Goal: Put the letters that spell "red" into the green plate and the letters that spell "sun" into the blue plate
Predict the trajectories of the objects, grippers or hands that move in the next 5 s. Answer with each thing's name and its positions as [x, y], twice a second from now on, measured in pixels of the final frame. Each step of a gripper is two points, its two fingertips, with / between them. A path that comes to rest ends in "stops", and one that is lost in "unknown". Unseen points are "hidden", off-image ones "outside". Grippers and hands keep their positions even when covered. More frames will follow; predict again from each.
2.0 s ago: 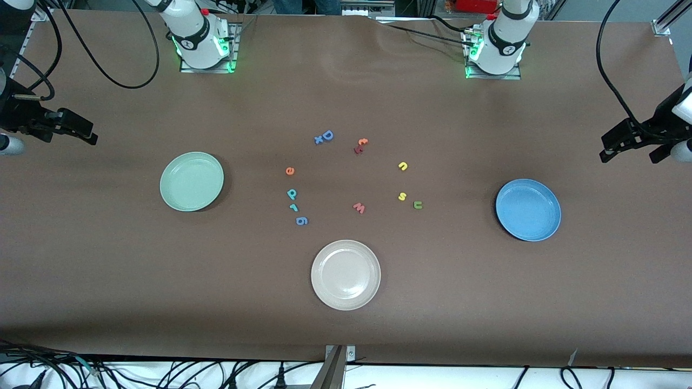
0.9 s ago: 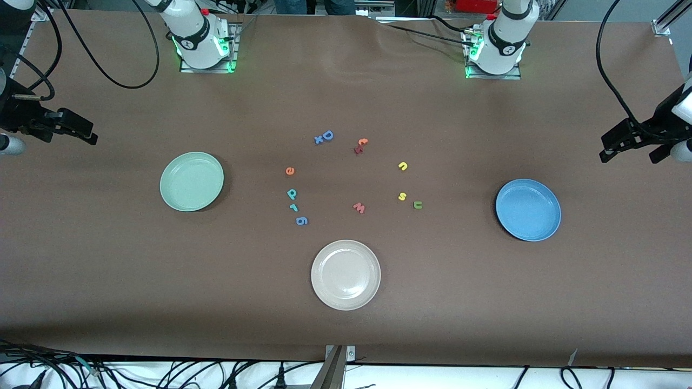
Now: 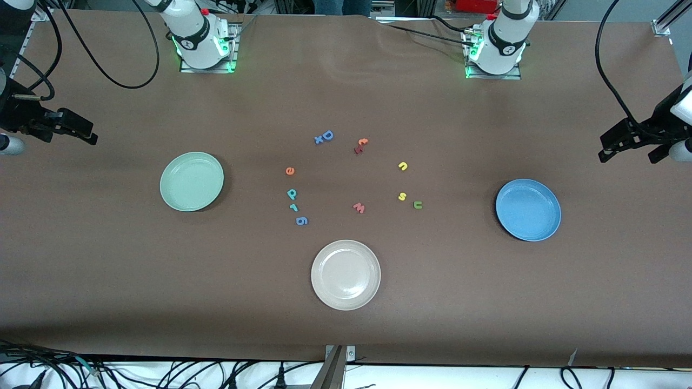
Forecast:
robot's right gripper: [53, 139]/[94, 141] [53, 139]/[94, 141] [53, 139]/[94, 141] [53, 139]/[94, 141] [53, 139]/[94, 141] [53, 138]/[94, 141] [53, 138]/[94, 141] [53, 138]/[94, 141] [54, 138]/[95, 141] [81, 142]/[123, 141] [147, 165]/[185, 166]

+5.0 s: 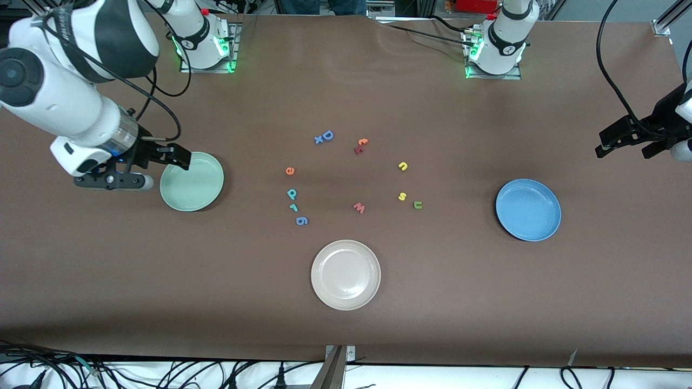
robot's left gripper: [598, 153]/[642, 154] [585, 158]/[626, 158] [532, 176]/[570, 181] [462, 191]/[498, 195] [437, 206]/[468, 210] [418, 202]/[446, 206] [414, 202]/[438, 204] [410, 203]/[431, 201] [407, 202]/[427, 200] [411, 202]/[425, 201] [413, 203]/[422, 202]
robot's right gripper: [146, 165]/[184, 166] [182, 178]/[217, 180] [228, 188]/[261, 189] [265, 193]/[294, 195] [275, 192]/[292, 193] [282, 192]/[299, 193] [282, 194]/[299, 194] [283, 194]/[297, 194] [286, 194]/[294, 194] [274, 195]/[284, 195] [220, 193]/[230, 192]

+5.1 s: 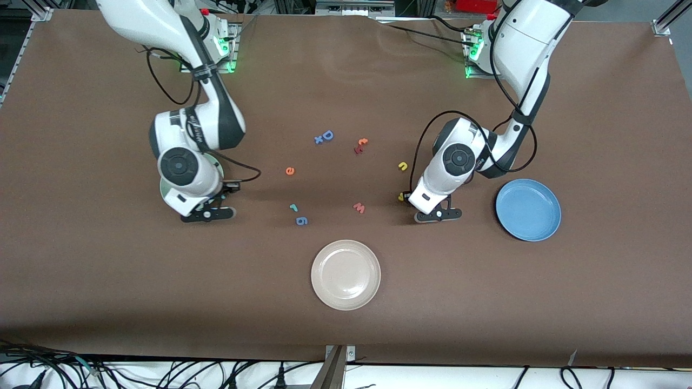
robot's left gripper: [413, 203]/[421, 202] [421, 209]/[429, 208] [481, 219]/[490, 221] [524, 211]/[532, 214] [522, 205]/[531, 209] [519, 206]/[536, 212] [473, 198]/[496, 202] [428, 194]/[450, 198] [404, 200]/[424, 206] [393, 193]/[412, 199] [393, 191]/[410, 197]
robot's right gripper: [213, 192]/[222, 191] [190, 177]/[199, 176] [187, 171]/[206, 169] [201, 171]/[231, 170] [246, 167]/[273, 172] [277, 168]/[296, 173] [280, 171]/[298, 176] [282, 172]/[296, 176] [285, 172]/[293, 175] [279, 175]/[287, 177] [229, 182]/[238, 182]

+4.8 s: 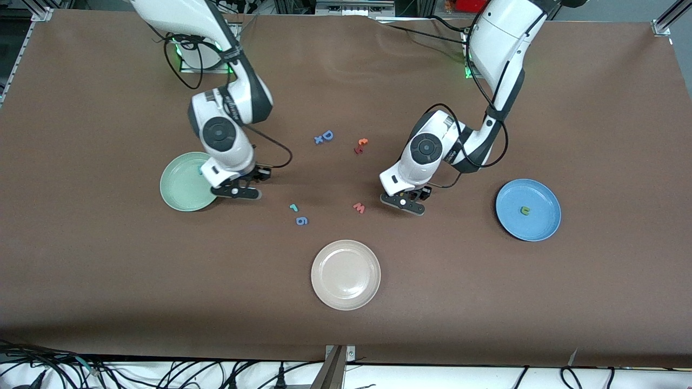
robot's left gripper: [392, 190]/[411, 197] [395, 193]/[407, 197] [405, 200]/[411, 202] [469, 220]/[476, 223] [514, 222]/[520, 226] [521, 212]/[530, 218] [503, 207]/[524, 221] [450, 190]/[474, 199] [432, 185]/[457, 189] [412, 173]/[437, 182] [398, 168]/[421, 184]
robot's right gripper: [248, 179]/[256, 180] [190, 188]/[199, 186] [168, 176]/[177, 174] [166, 180]/[193, 174] [207, 199]/[234, 186] [252, 217]/[275, 203] [274, 212]/[287, 203] [285, 213]/[297, 205] [288, 211]/[298, 204] [290, 210]/[294, 207] [282, 213]/[287, 211]

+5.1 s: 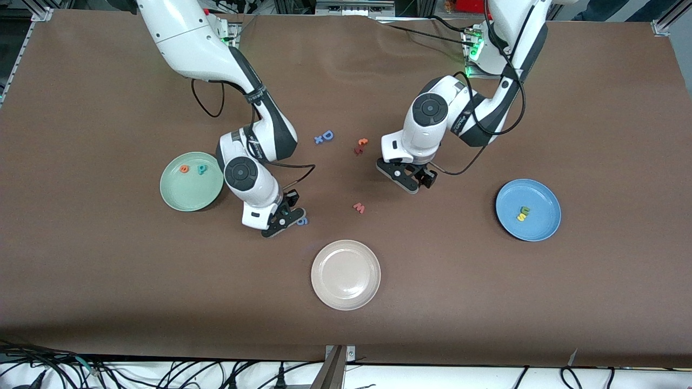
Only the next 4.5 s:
robot's left gripper: [397, 168]/[419, 184] [402, 160]/[420, 177] [404, 157]/[421, 173] [401, 158]/[418, 174] [396, 157]/[412, 172] [398, 160]/[410, 171] [399, 163]/[407, 170] [404, 169]/[410, 173] [468, 196]/[474, 201] [511, 200]/[518, 205]
robot's right gripper: [281, 214]/[286, 211] [234, 210]/[240, 208] [177, 190]/[182, 188] [178, 187]/[185, 184] [173, 190]/[194, 184] [148, 193]/[177, 186] [126, 182]/[160, 177] [105, 165]/[143, 162] [83, 152]/[122, 148] [52, 139]/[95, 136]

